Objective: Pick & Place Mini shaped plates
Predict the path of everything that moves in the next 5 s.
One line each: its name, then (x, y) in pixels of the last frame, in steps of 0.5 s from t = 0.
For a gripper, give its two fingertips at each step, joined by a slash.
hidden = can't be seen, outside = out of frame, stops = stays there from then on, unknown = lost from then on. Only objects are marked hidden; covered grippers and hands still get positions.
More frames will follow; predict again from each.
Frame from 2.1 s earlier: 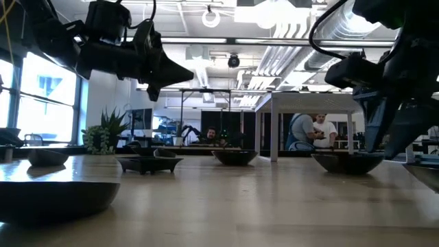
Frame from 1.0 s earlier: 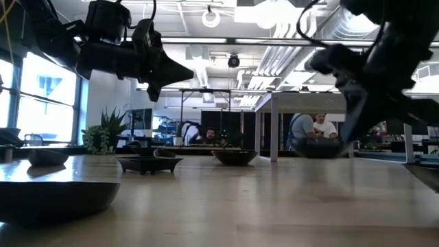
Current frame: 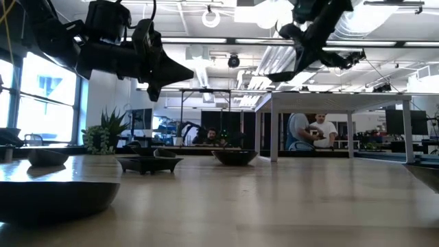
round dark mini bowl: (281, 77) (285, 85) (286, 89) (286, 93) stops
robot's left gripper: (193, 74)/(193, 74) (193, 74)/(193, 74) (193, 74)/(193, 74) (193, 74)/(193, 74) (193, 74)/(193, 74) (193, 74)/(193, 74) (193, 74)/(193, 74) (192, 78)/(192, 77) (186, 98)/(186, 98) (170, 116)/(175, 114) (156, 142)/(166, 139)
robot's right gripper: (294, 75)/(294, 75) (298, 82)/(298, 82) (299, 85)/(299, 85) (297, 86)/(301, 88) (298, 86)/(298, 86) (299, 87)/(299, 87) (294, 90)/(294, 90) (278, 71)/(278, 71) (284, 36)/(284, 36) (292, 28)/(292, 28) (293, 24)/(293, 24)

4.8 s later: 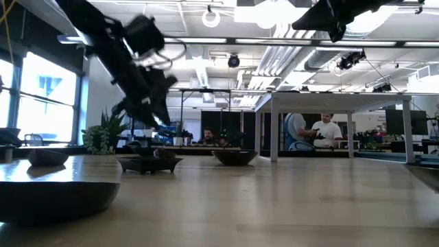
small dark leaf-shaped plate: (165, 154) (165, 154) (167, 154) (186, 105) (206, 56) (218, 24) (219, 18) (220, 24) (221, 26) (232, 33) (261, 53)
robot's left gripper: (159, 129)/(169, 126) (154, 153)/(164, 151) (159, 151)/(160, 151) (206, 84)/(206, 84) (209, 44)/(209, 44) (213, 22)/(213, 22) (214, 20)/(214, 20) (215, 27)/(215, 27) (217, 36)/(219, 33) (206, 38)/(211, 32) (200, 42)/(201, 41)
robot's right gripper: (292, 27)/(292, 27) (293, 22)/(293, 22) (293, 22)/(293, 22) (269, 51)/(272, 55) (233, 49)/(239, 54) (219, 30)/(224, 36) (216, 22)/(220, 27) (223, 32)/(223, 33) (225, 31)/(225, 32) (229, 28)/(229, 28) (286, 34)/(286, 34)

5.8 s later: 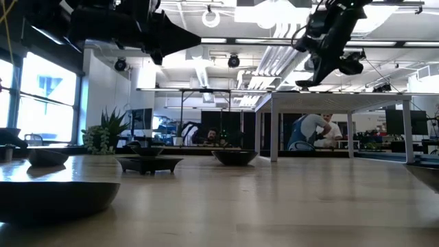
small dark leaf-shaped plate: (307, 84) (312, 91) (313, 93) (313, 93) (313, 93) (313, 93) (318, 93) stops
robot's right gripper: (314, 85)/(314, 85) (320, 93)/(320, 93) (320, 94)/(320, 94) (317, 93)/(323, 95) (319, 83)/(321, 83) (319, 98)/(319, 98) (303, 91)/(303, 91) (303, 95)/(304, 95) (303, 95)/(303, 95) (306, 75)/(307, 75) (320, 49)/(320, 49)

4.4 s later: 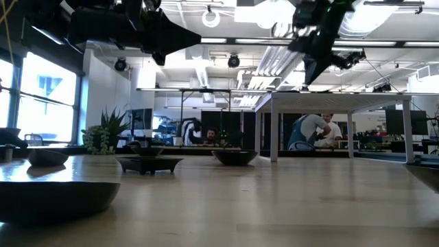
small shallow dark plate: hidden hidden hidden hidden hidden hidden hidden (311, 44) (332, 68) (346, 84) (346, 90)
robot's left gripper: (201, 39)/(201, 39) (201, 37)/(201, 37) (199, 44)/(199, 44) (196, 57)/(196, 57) (196, 58)/(196, 58) (196, 59)/(196, 59) (196, 59)/(196, 58) (197, 55)/(197, 55) stops
robot's right gripper: (306, 85)/(306, 85) (309, 48)/(309, 48) (425, 60)/(423, 63) outside outside outside outside (323, 48)/(323, 48) (351, 69)/(351, 69) (353, 82)/(353, 82) (355, 87)/(356, 88)

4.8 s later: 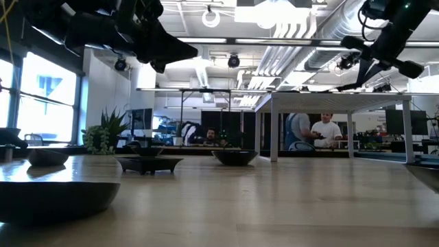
dark boat-shaped dish: (48, 158) (48, 158) (48, 158) (48, 158) (48, 158) (48, 158) (48, 158) (48, 158) (42, 158) (38, 158) (38, 158)
robot's left gripper: (197, 53)/(197, 52) (197, 52)/(197, 52) (197, 57)/(197, 57) (193, 71)/(193, 71) (181, 96)/(182, 96) (157, 116)/(157, 113) (99, 141)/(102, 133) (24, 145)/(32, 145) (16, 152)/(25, 153) (38, 151)/(46, 150) (44, 151)/(46, 150)
robot's right gripper: (356, 86)/(357, 86) (352, 87)/(357, 90) (335, 63)/(336, 63) (316, 33)/(316, 33) (312, 28)/(312, 28) (313, 22)/(313, 22) (312, 25)/(312, 25) stops

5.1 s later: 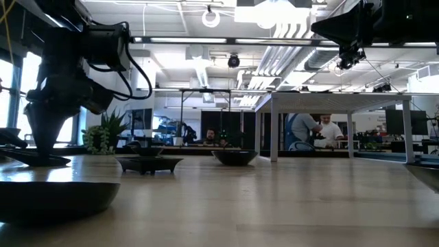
dark boat-shaped dish: (38, 158) (40, 159) (72, 134) (154, 98) (230, 110) (253, 137) (255, 149) (258, 161) stops
robot's left gripper: (44, 151)/(45, 150) (50, 155)/(51, 154) (64, 144)/(64, 144) (166, 90)/(166, 90) (224, 122)/(224, 122) (245, 137)/(245, 136) (239, 160)/(239, 160) (233, 168)/(243, 162) (241, 116)/(254, 105) (243, 87)/(243, 86) (203, 78)/(203, 78)
robot's right gripper: (311, 27)/(311, 27) (311, 27)/(311, 27) (311, 27)/(311, 27) (311, 27)/(311, 28) (311, 28)/(311, 28) (311, 30)/(311, 30) (311, 30)/(311, 30) (311, 30)/(311, 30) (311, 34)/(311, 34) (311, 45)/(311, 46) (296, 63)/(296, 63)

